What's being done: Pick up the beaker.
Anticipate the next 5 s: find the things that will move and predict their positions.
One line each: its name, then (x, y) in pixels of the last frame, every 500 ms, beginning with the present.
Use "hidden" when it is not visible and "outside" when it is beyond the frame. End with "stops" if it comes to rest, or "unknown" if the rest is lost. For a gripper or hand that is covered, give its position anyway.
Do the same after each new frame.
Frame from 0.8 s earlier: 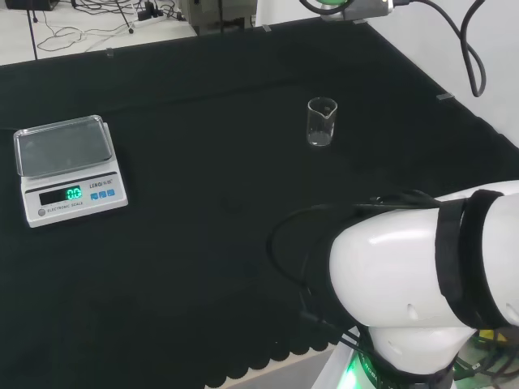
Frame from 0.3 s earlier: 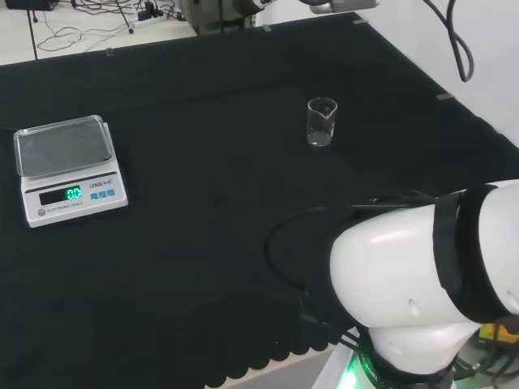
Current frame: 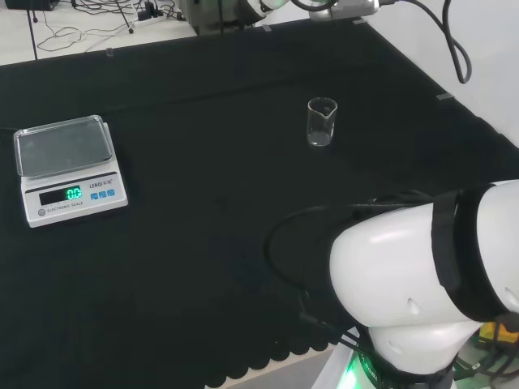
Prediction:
robot's hand: outside outside (274, 2) (292, 43) (328, 57) (307, 92) (309, 90) (312, 98) (313, 104) (316, 117) (311, 122)

